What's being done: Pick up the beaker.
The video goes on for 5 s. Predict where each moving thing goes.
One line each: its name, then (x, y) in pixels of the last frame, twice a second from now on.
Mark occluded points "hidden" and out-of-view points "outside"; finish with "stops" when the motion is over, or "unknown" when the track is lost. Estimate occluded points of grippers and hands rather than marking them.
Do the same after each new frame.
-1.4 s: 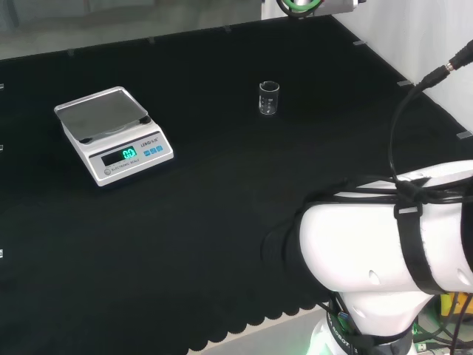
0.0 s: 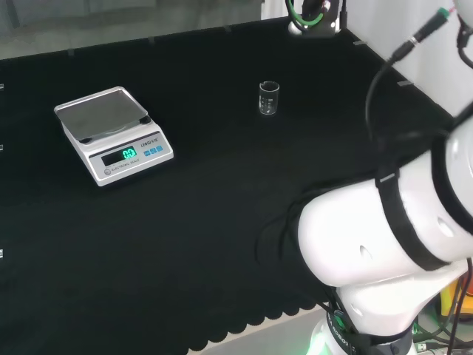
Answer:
robot's hand: outside outside outside (257, 19) (258, 43) (255, 69) (259, 78) (257, 86) (262, 100) (258, 99) (266, 103)

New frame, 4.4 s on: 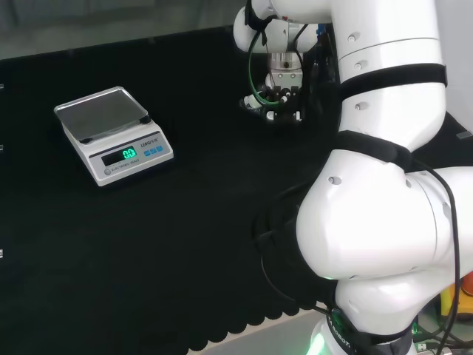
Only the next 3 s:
small clear glass beaker: (268, 98) (269, 101) (281, 69) (306, 31) (340, 3) (334, 8) (324, 13)
robot's hand: (259, 100) (264, 105) (272, 75) (289, 27) outside outside (314, 1)

